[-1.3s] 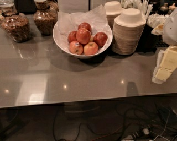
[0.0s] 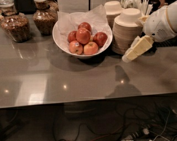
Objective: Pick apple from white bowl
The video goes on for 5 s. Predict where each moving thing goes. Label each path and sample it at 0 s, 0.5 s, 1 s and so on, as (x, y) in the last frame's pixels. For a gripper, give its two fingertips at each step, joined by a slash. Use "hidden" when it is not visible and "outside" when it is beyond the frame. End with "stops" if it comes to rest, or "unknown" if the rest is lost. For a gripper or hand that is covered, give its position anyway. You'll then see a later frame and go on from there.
robot gripper with yellow fingers: (125, 60)/(136, 22) (111, 46)/(123, 14) (97, 37)/(108, 7) (95, 38)/(107, 8) (90, 39)/(102, 9) (85, 41)/(96, 11) (82, 43)/(93, 16) (79, 45)/(89, 20) (78, 45)/(86, 24) (77, 44)/(84, 27) (77, 42)/(83, 29)

